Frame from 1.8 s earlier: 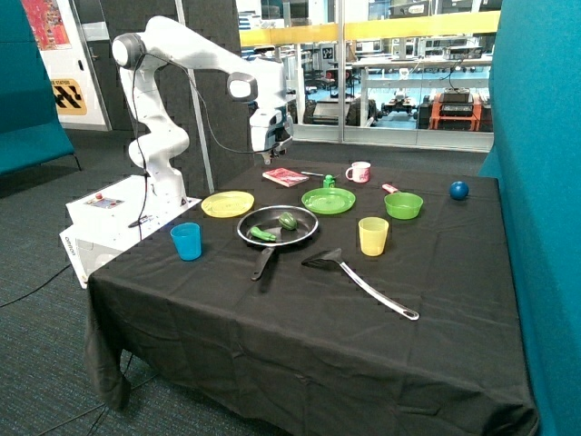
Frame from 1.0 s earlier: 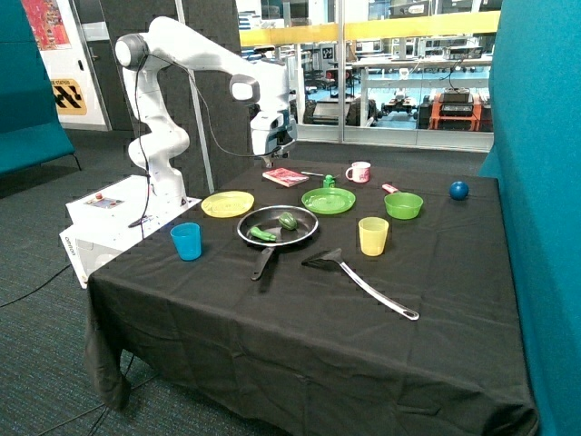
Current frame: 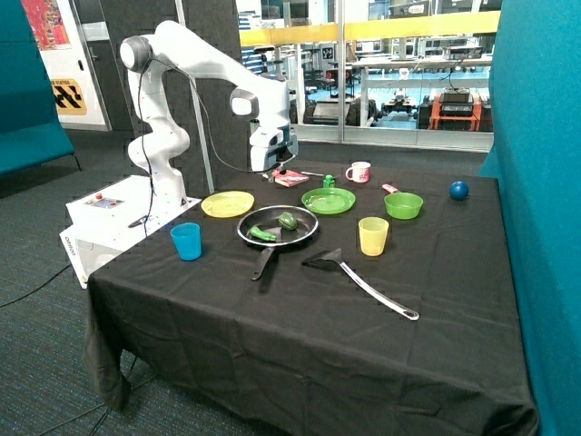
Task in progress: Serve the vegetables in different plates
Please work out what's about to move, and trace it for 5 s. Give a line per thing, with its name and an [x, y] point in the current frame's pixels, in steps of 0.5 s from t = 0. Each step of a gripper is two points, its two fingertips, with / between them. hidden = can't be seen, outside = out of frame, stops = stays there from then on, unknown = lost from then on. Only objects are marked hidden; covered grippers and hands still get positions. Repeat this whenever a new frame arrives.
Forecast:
gripper: [273, 181]/[283, 175] [271, 192]/[283, 184] [268, 204]/[283, 196] [269, 210]/[284, 202] [271, 214]/[286, 206] [276, 217]/[290, 209] [281, 220]/[294, 212] [282, 223]/[295, 215] [283, 225]/[294, 217] [281, 224]/[290, 218] [280, 222]/[288, 216]

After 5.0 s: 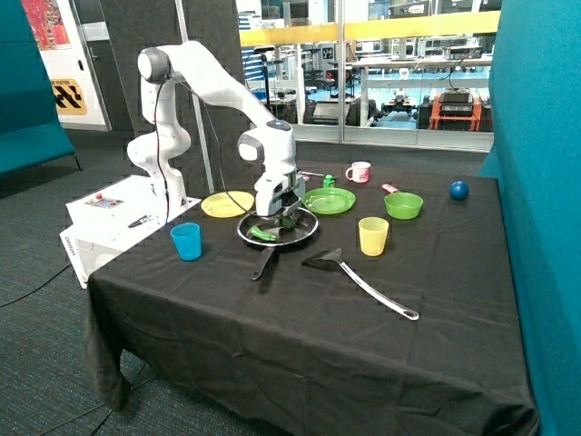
round green pepper: [287, 222] [297, 198] [310, 186] [322, 187] [326, 192] stops
gripper: [280, 222]/[288, 216] [289, 197]/[294, 192] [304, 188]/[307, 183] [320, 190]/[321, 185] [323, 195]/[326, 190] [323, 196]/[326, 190] [322, 192]/[324, 186] [308, 183]/[315, 177] [282, 188]/[295, 181] [274, 198]/[286, 191] [268, 210]/[279, 203]

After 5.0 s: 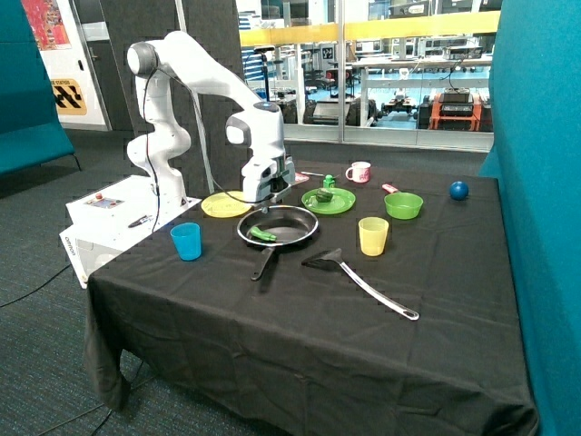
long green vegetable: [262, 234] [262, 234] [262, 234] [262, 235] [262, 235] [263, 235] [264, 234] [271, 218] [278, 200] [274, 188] [264, 182]
gripper: [268, 210]/[279, 203] [259, 223]/[270, 216] [255, 233]/[266, 225] [254, 238]/[265, 230] [254, 239]/[264, 232] [254, 239]/[263, 232] [257, 236]/[261, 233] [263, 223]/[267, 220] [273, 203]/[275, 200] [270, 190]/[272, 188] [259, 186]/[260, 183]

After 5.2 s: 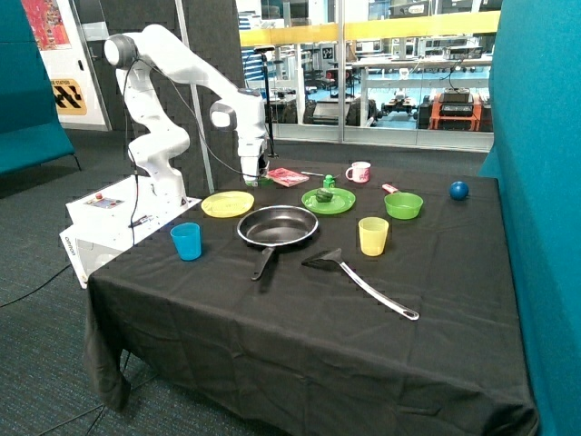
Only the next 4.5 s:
long green vegetable: [260, 181] [251, 179] [241, 181] [232, 190] [229, 199] [227, 204] stops
gripper: [257, 185]/[257, 183] [248, 183]/[249, 181] [236, 185]/[238, 183] [227, 194]/[230, 192] [224, 204]/[227, 202] [222, 207]/[225, 204] [219, 207]/[224, 203] [219, 202]/[229, 194] [228, 192]/[235, 185] [239, 189]/[245, 183]

